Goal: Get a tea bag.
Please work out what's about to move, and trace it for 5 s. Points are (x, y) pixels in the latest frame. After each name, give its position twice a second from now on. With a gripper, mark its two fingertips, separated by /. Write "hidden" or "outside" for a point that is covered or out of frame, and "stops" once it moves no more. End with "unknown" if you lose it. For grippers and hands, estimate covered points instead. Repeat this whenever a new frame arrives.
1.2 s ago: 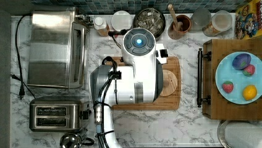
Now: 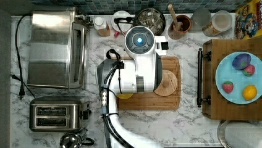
gripper: (141, 54)/(138, 51) (149, 43)/(143, 36) (157, 36)/(142, 23) (157, 23)/(142, 10) (159, 28)/(145, 16) (156, 20)/(148, 14) (150, 21)/(147, 19) (148, 20)/(145, 17) (151, 19)/(148, 16) (152, 27)/(148, 25) (145, 48)/(141, 46)

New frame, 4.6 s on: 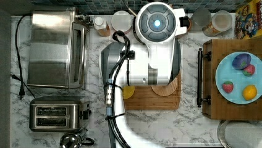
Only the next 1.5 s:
gripper: (151, 31)/(147, 28) (143, 51)/(140, 50) (140, 61)/(137, 60) (140, 64)/(137, 62)

